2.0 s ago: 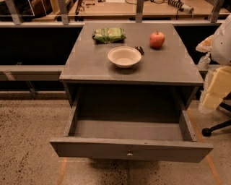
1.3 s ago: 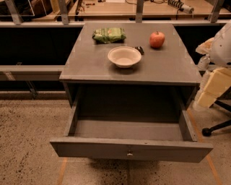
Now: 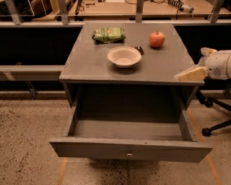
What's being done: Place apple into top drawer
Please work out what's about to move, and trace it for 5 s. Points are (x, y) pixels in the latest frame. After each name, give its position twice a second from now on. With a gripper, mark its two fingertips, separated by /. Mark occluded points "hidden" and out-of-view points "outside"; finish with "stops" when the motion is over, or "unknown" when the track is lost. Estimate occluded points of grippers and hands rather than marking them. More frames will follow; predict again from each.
red apple: (157, 40) (157, 40) (157, 40) (157, 40) (157, 40) (157, 40) (157, 40) (157, 40) (158, 40) (155, 40) (152, 39)
robot gripper with yellow fingers: (175, 78)/(202, 50) (176, 76)/(205, 49) (173, 73)/(203, 47) (166, 62)/(199, 44) (156, 52)/(187, 38) (156, 49)/(188, 35) (153, 48)/(184, 35) (148, 47)/(177, 34) (144, 44)/(170, 34) (145, 42)/(157, 36) (144, 42)/(153, 35)

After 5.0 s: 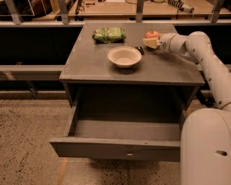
red apple: (152, 39) (158, 37) (160, 38) (160, 39) (159, 44) (156, 52) (152, 57) (142, 66) (135, 78) (129, 88) (124, 95)
robot gripper with yellow fingers: (144, 42)/(153, 35) (150, 40)/(158, 34) (151, 41)/(159, 35) (151, 43)/(158, 36) (149, 47)/(157, 40) (146, 56)/(153, 48) (141, 61)/(148, 53) (133, 69)/(139, 61) (125, 82)/(130, 72) (120, 94)/(124, 82) (116, 102)/(120, 89)

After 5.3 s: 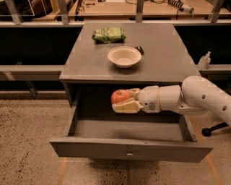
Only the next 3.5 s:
red apple: (121, 100) (112, 108) (105, 115) (106, 116) (107, 117) (109, 119) (120, 117) hidden
robot gripper with yellow fingers: (113, 107)/(117, 93) (104, 117)/(108, 101) (98, 124)/(103, 107) (99, 125)/(104, 108) (100, 126)/(106, 109) (103, 130)/(111, 106) (106, 127)/(119, 100) (119, 113)/(123, 104)

